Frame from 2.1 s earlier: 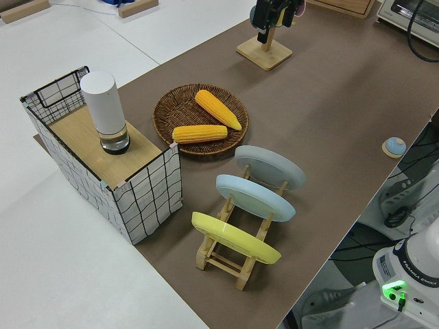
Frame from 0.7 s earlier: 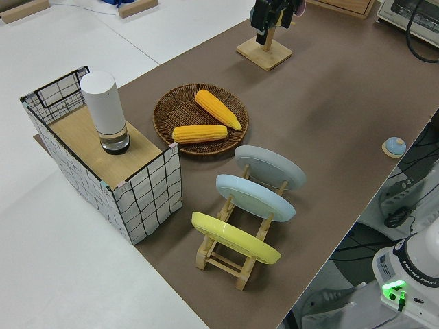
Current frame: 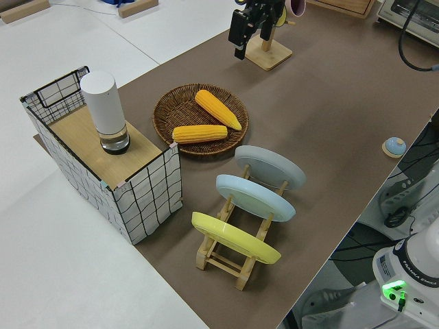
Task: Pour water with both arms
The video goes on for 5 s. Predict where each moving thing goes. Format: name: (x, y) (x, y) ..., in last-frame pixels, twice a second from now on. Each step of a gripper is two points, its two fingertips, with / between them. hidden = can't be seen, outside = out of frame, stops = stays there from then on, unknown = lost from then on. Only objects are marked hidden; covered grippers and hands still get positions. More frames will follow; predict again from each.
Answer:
robot's left gripper: (265, 40)/(243, 56) (232, 57)/(203, 74) (192, 73)/(158, 93) (150, 83)/(111, 106) (130, 94)/(94, 119) (126, 95)/(91, 119) (121, 105)/(87, 128) (121, 104)/(88, 127) (119, 109)/(90, 129) (115, 111)/(93, 126) (115, 110)/(93, 126)

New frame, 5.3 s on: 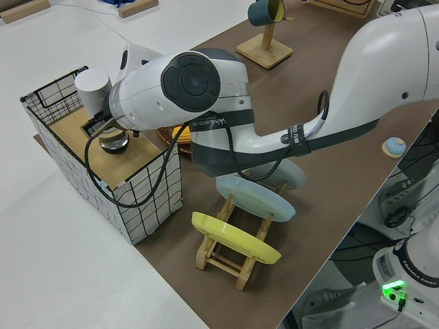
clear bottle with white sleeve: (102, 111) (100, 97) (100, 84) (112, 67) (123, 51) (139, 38) (175, 35) (210, 33) (236, 47) (253, 61) (266, 70)
pink mug: hidden hidden hidden hidden hidden hidden hidden hidden (331, 44) (324, 51) (313, 62)
robot's left gripper: (115, 110)/(92, 126) (113, 103)/(90, 118) (114, 86)/(90, 102) (119, 76)/(96, 93) (129, 63)/(105, 80) (159, 25)/(139, 41) (187, 26)/(170, 42) (218, 31)/(204, 46) (240, 53)/(229, 67) (261, 67)/(250, 81) (279, 76)/(270, 90)
robot's right gripper: outside outside outside outside outside outside outside outside (357, 22)/(356, 22) (331, 55)/(330, 55) (313, 79)/(312, 79)

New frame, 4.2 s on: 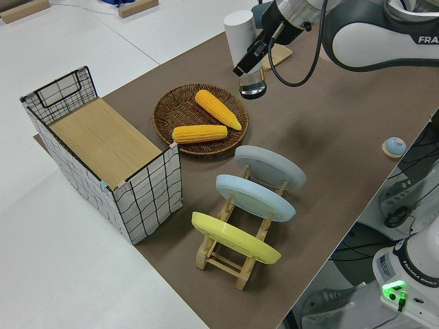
clear bottle with white sleeve: (246, 55) (258, 64) (271, 74) (280, 81) (281, 82) (284, 84) (293, 86) (306, 90) (317, 98) (323, 101) (324, 101)
pink mug: (331, 44) (320, 55) (308, 66) (299, 79) (294, 94) (290, 104) stops
robot's left gripper: (249, 58)/(238, 72) (268, 72)/(258, 86) (282, 80)/(274, 94) (283, 83)/(275, 97) (283, 84)/(275, 97) (285, 86)/(277, 99) (294, 88)/(286, 100) (308, 93)/(299, 104) (322, 104)/(313, 113) (327, 106)/(317, 115) (328, 104)/(318, 112)
robot's right gripper: (349, 35)/(348, 35) (320, 71)/(319, 71) (309, 83)/(308, 83) (301, 94)/(300, 94) (305, 94)/(297, 93) (315, 78)/(298, 78) (327, 48)/(312, 49) (340, 4)/(332, 13) outside outside outside

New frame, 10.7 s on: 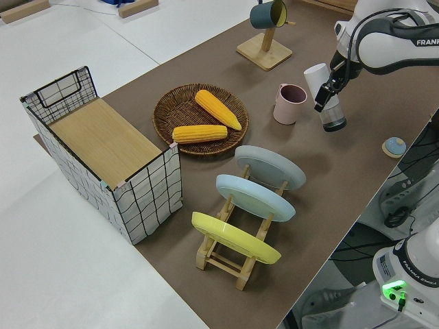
clear bottle with white sleeve: (325, 97) (311, 89) (283, 77) (234, 60) (186, 44) (150, 60) (119, 89) (104, 101) (95, 106) (92, 111) (93, 117)
robot's left gripper: (329, 102)/(319, 111) (320, 94)/(311, 104) (285, 70)/(276, 83) (248, 44)/(238, 57) (190, 39)/(175, 52) (153, 61)/(133, 75) (130, 84)/(106, 99) (118, 113)/(95, 129) (106, 109)/(82, 124) (106, 114)/(83, 130) (107, 115)/(83, 132)

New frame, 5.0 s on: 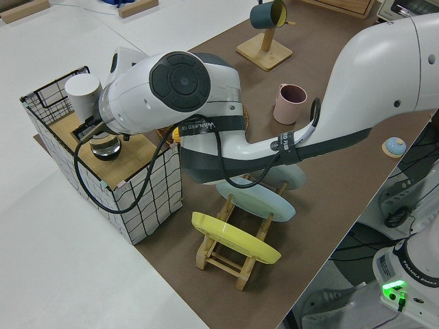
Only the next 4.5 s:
robot's left gripper: (107, 115)/(83, 132) (114, 110)/(80, 134) (125, 117)/(90, 139) (148, 126)/(111, 147) (191, 103)/(156, 128) (225, 83)/(196, 106) (249, 58)/(225, 78) (265, 44)/(242, 61) (275, 36)/(253, 53) (281, 33)/(260, 48)

